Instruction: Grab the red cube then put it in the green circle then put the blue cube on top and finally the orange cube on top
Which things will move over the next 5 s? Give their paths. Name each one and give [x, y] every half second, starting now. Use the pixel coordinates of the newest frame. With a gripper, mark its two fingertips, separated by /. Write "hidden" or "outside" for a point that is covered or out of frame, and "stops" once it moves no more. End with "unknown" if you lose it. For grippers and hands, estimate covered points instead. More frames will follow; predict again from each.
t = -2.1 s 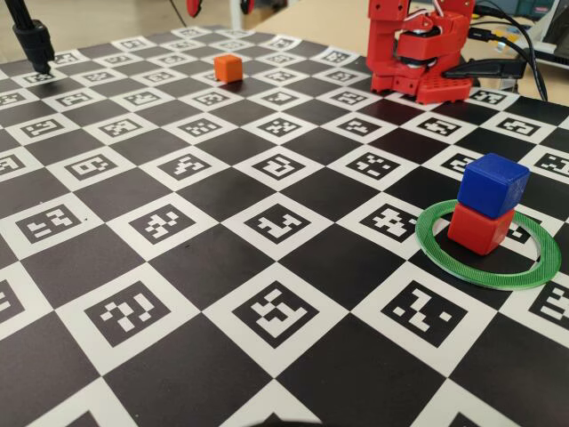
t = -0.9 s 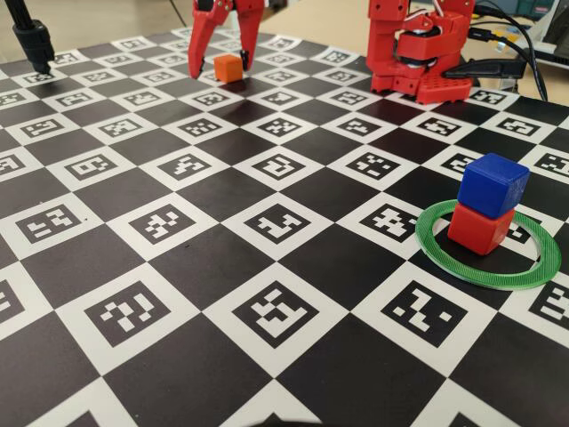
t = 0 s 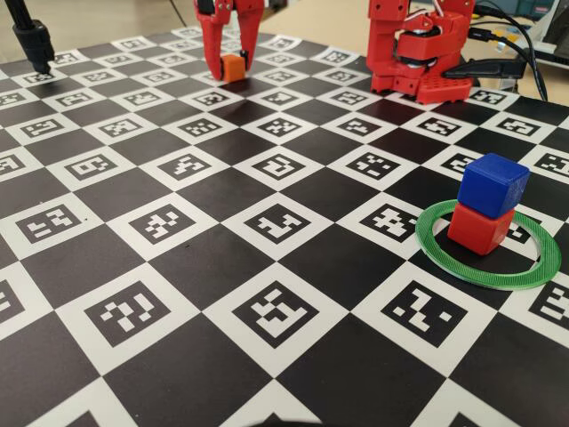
orange cube: [232, 68] [233, 68] [233, 60] [231, 45] hidden [260, 1] [401, 18] [519, 73] [537, 89] [532, 100] [525, 109]
red robot gripper: [219, 80]/[246, 71] [220, 80]/[246, 71] [219, 73]/[245, 64] [217, 58]/[244, 50] outside outside [371, 33]/[412, 21] [494, 98]/[531, 79] [511, 114]/[548, 95] [506, 125]/[542, 105] [498, 135]/[537, 112]

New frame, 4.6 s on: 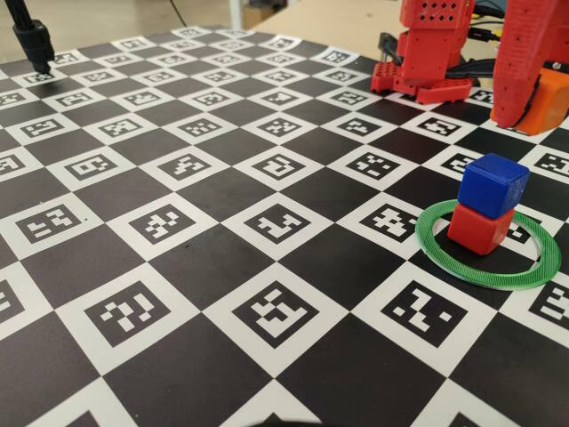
orange cube: [531, 101] [524, 110] [520, 118] [518, 125] [506, 136] [503, 140] [502, 141] stops
red robot gripper: [505, 126]/[541, 106] [497, 136]/[536, 113] [493, 144]/[533, 121] [490, 151]/[530, 128] [477, 162]/[520, 138] [473, 166]/[517, 141] [472, 167]/[516, 142] [455, 170]/[516, 142] outside outside outside

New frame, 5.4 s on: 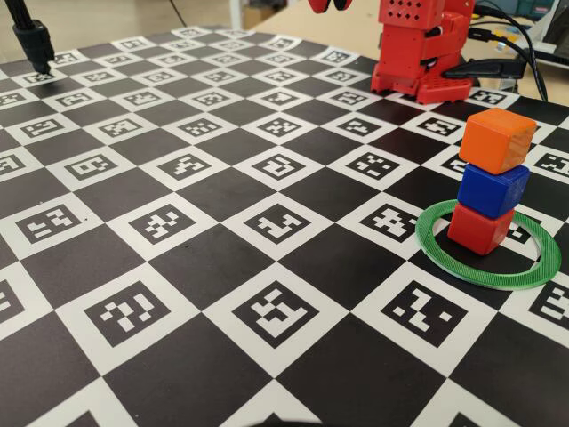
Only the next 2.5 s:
red robot gripper: [319, 12]/[341, 10] [320, 33]/[329, 30] [307, 52]/[310, 50] [293, 83]/[289, 81] [325, 112]/[320, 110] [344, 114]/[339, 113]

